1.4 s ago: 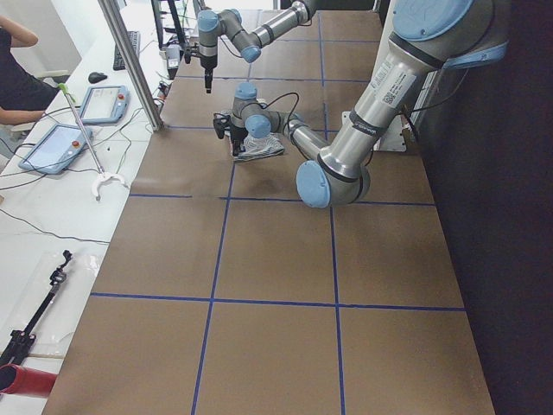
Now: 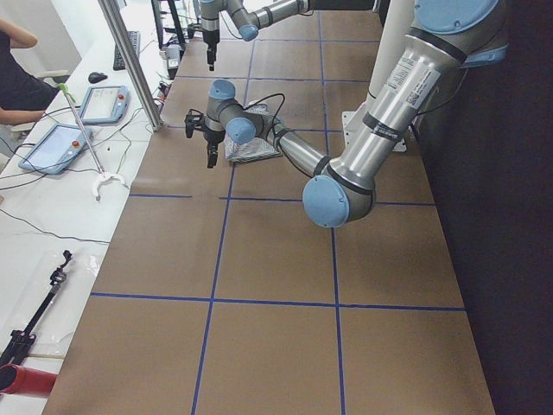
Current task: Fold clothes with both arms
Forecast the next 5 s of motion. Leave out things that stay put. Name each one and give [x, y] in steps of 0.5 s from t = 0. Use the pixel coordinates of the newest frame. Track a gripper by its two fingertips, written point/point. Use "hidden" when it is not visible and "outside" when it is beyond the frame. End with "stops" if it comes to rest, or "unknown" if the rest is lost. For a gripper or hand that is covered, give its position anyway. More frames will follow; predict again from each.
robot's left gripper: [213, 167]/[212, 150] [202, 199]/[209, 178] [195, 262]/[212, 238] [207, 306]/[227, 280] [214, 314]/[231, 286] [231, 295]/[241, 266] [235, 294]/[245, 265] [236, 295]/[246, 266] [238, 295]/[248, 266] stops
robot's right gripper: [212, 76]/[214, 67] [230, 39]/[229, 30] [259, 8]/[257, 1] [276, 3]/outside [277, 4]/outside [278, 4]/outside [278, 6]/outside [273, 10]/[273, 4] stops

